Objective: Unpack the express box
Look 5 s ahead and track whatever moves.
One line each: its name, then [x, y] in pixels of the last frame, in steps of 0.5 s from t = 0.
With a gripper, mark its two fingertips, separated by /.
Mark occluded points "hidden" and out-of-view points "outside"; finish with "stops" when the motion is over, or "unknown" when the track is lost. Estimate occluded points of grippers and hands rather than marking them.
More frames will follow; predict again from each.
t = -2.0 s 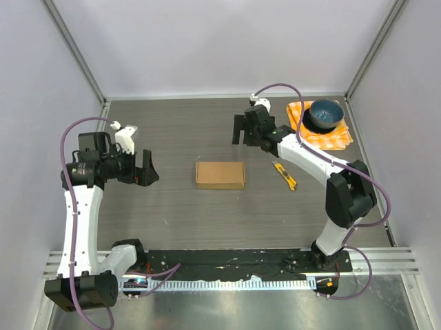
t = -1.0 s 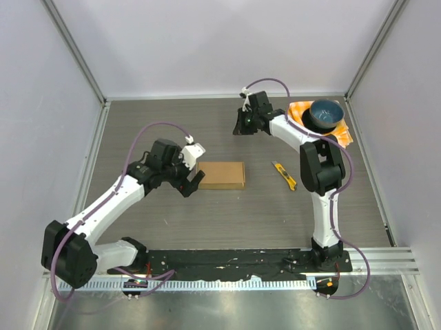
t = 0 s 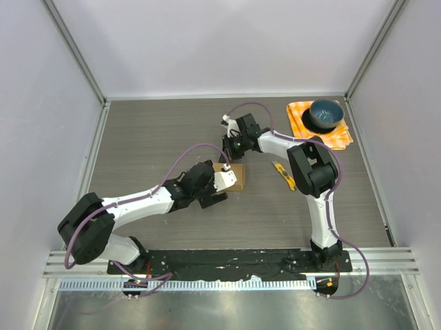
brown cardboard box: [220, 177] [219, 182] [216, 194] [214, 199] [210, 196] [201, 198] [196, 202] stops
robot's left gripper: [201, 173]/[212, 195] [204, 174]/[214, 195] [200, 187]/[208, 208] [197, 186]/[206, 206] [190, 181]/[199, 200] [203, 155]/[217, 171] [201, 155]/[216, 173] [161, 140]/[181, 153] [172, 156]/[187, 172] [171, 155]/[186, 172] [170, 152]/[185, 170]
robot's right gripper: [221, 162]/[221, 162] [217, 170]/[217, 170] [211, 185]/[211, 185] [209, 189]/[209, 189] [209, 189]/[209, 189] [206, 202]/[206, 202] [212, 190]/[219, 187] [229, 175]/[246, 168] [276, 170]/[295, 170] [281, 178]/[298, 179] [280, 178]/[285, 179]

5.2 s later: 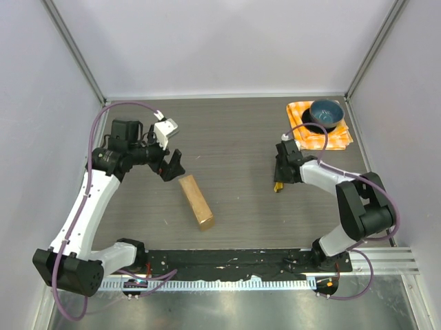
yellow utility knife: [280, 177] [240, 174] [218, 181] hidden [205, 180] [205, 180] [203, 179] [203, 143] [203, 133] [203, 132] [204, 136]
robot's left gripper: [170, 153]/[185, 171] [180, 153]/[191, 169] [192, 159]/[196, 173] [203, 163]/[202, 181] [206, 174]/[204, 193] [206, 183]/[205, 188] [207, 185]/[207, 186] [192, 147]/[192, 148] [193, 142]/[193, 143] [193, 145]/[193, 146] [195, 150]/[194, 151]
robot's right gripper: [277, 180]/[282, 180] [241, 174]/[246, 171] [228, 192]/[232, 186] [220, 188]/[222, 182] [221, 186]/[223, 180] [217, 187]/[219, 181] [217, 188]/[220, 176] [229, 160]/[248, 142] [198, 158]/[205, 143] [197, 150]/[202, 137] [194, 136]/[197, 128]

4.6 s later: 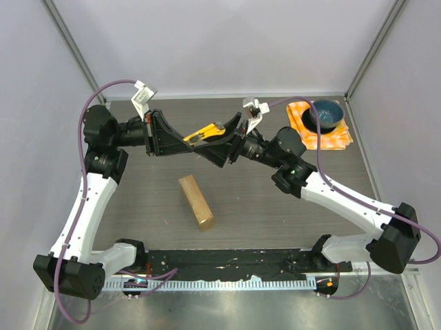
yellow utility knife: [203, 133] [205, 137] [206, 142] [206, 145] [206, 146] [206, 146] [205, 143] [205, 145] [204, 144] [216, 140] [237, 140]
robot's left gripper: [194, 147]/[193, 147] [195, 150]/[194, 151] [195, 153]/[192, 159] [194, 157]/[193, 159] [193, 160]/[193, 161] [193, 161]/[192, 162] [193, 160]/[192, 161] [192, 162]/[192, 163] [192, 162]/[192, 163] [192, 158]/[188, 167] [208, 131]/[201, 133]
robot's right gripper: [195, 148]/[200, 135] [193, 134]/[194, 130] [194, 137]/[195, 134] [200, 137]/[201, 134] [199, 144]/[201, 133] [196, 159]/[197, 146] [189, 155]/[189, 147] [193, 154]/[194, 144] [190, 151]/[190, 148] [196, 147]/[197, 144] [227, 143]/[230, 140]

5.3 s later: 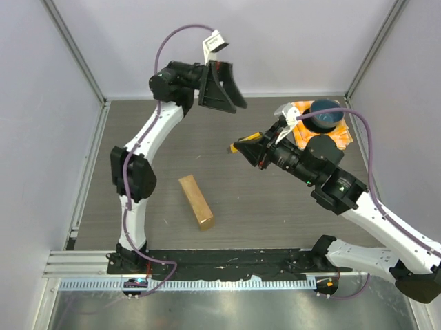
yellow utility knife: [247, 141] [255, 139] [261, 139] [266, 140] [268, 142] [267, 144] [266, 145] [265, 146] [263, 146] [259, 146] [254, 146]
robot's left gripper: [246, 105]/[235, 109] [227, 43]/[230, 53] [188, 114]/[193, 134] [192, 165]/[179, 188] [193, 190]/[176, 210] [198, 185]/[183, 206] [200, 186]/[184, 205] [202, 185]/[187, 205] [196, 189]/[191, 207] [190, 189]/[189, 212] [179, 186]/[182, 208]
robot's right gripper: [235, 143]/[238, 140] [250, 132]/[254, 129] [258, 135]/[261, 131] [254, 140]/[257, 137] [255, 142]/[259, 138] [255, 145]/[258, 141] [254, 145]/[257, 142] [253, 148]/[256, 144] [253, 147]/[256, 144] [248, 147]/[251, 144] [244, 148]/[248, 144]

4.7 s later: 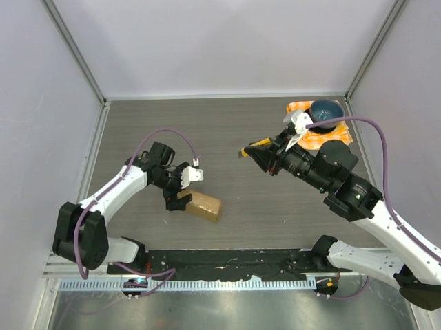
brown cardboard box: [199, 205] [197, 205] [197, 205] [198, 201] [195, 195] [188, 186] [196, 178] [200, 177] [206, 179] stops
yellow utility knife: [257, 146] [252, 146] [251, 144] [252, 143] [260, 144] [279, 152] [285, 157] stops
robot's left gripper: [184, 187]/[185, 209] [180, 193]/[181, 213] [179, 196]/[182, 215] [175, 185]/[178, 198] [173, 181]/[171, 196] [167, 164]/[166, 179] [181, 165]/[179, 180] [204, 156]/[198, 181] [205, 157]/[199, 182] [195, 147]/[195, 173] [192, 157]/[191, 182]
robot's right gripper: [246, 147]/[249, 144] [240, 148]/[244, 145] [239, 146]/[242, 143] [239, 143]/[242, 140] [249, 145]/[252, 141] [265, 152]/[268, 148] [272, 156]/[275, 152] stops

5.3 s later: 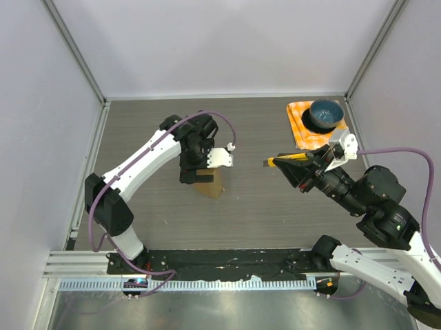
brown cardboard box: [209, 181] [212, 182] [215, 183] [216, 183] [218, 183] [218, 183] [218, 183] [219, 184] [218, 184] [215, 185] [210, 190]
yellow utility knife: [288, 159] [288, 158] [288, 157] [289, 155] [289, 155] [289, 155] [289, 156] [289, 157] [289, 158] [280, 159] [253, 155]
robot's left gripper: [193, 159]/[191, 184] [201, 158]/[201, 181] [204, 162]/[205, 184] [200, 167]/[204, 188] [200, 172]/[204, 192] [201, 167]/[207, 189] [209, 164]/[209, 189] [213, 167]/[211, 191] [215, 172]/[214, 186] [209, 172]/[210, 185] [201, 182]/[206, 190]
robot's right gripper: [273, 157]/[276, 154] [272, 157]/[275, 153] [272, 157]/[276, 153] [274, 154]/[278, 151] [275, 153]/[278, 150] [275, 154]/[279, 150] [275, 154]/[278, 151] [274, 156]/[278, 152] [276, 157]/[279, 154] [272, 158]/[275, 155] [242, 156]/[245, 152]

